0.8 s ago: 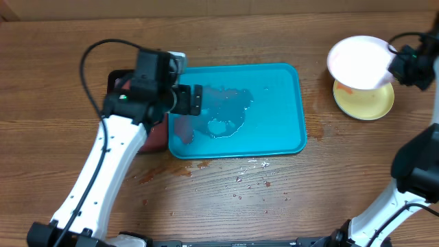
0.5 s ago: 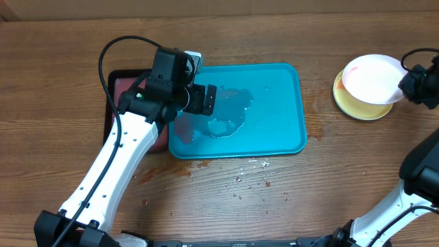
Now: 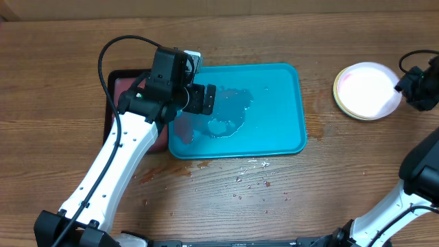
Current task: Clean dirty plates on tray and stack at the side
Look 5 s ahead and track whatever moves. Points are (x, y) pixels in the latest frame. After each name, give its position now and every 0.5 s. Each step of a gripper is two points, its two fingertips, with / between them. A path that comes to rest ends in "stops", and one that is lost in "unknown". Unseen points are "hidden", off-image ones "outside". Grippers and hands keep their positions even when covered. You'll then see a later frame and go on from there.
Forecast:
robot's left gripper: (179, 88)/(212, 95) (176, 94)/(210, 100) (152, 113)/(192, 122) (140, 166)/(178, 176) (139, 171)/(176, 177) (138, 185)/(175, 189) (116, 159)/(157, 162) (127, 152)/(163, 156) (130, 150)/(166, 155) stops
robot's right gripper: (397, 91)/(411, 102) (370, 77)/(395, 99) (297, 81)/(334, 86) (285, 147)/(321, 140) (289, 159)/(324, 153) (289, 159)/(324, 153) (289, 159)/(324, 153) (289, 159)/(324, 153) (289, 159)/(324, 153) (289, 159)/(324, 153) (290, 155)/(326, 148)

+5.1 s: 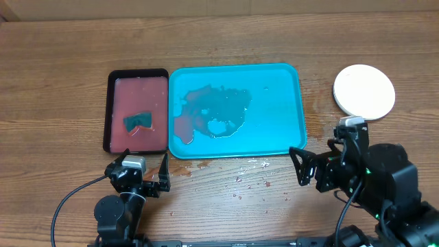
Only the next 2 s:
robot's right gripper: (289, 149)/(325, 139) (286, 163)/(319, 146) (285, 168)/(318, 151) (280, 169)/(311, 153) (280, 170)/(311, 153)

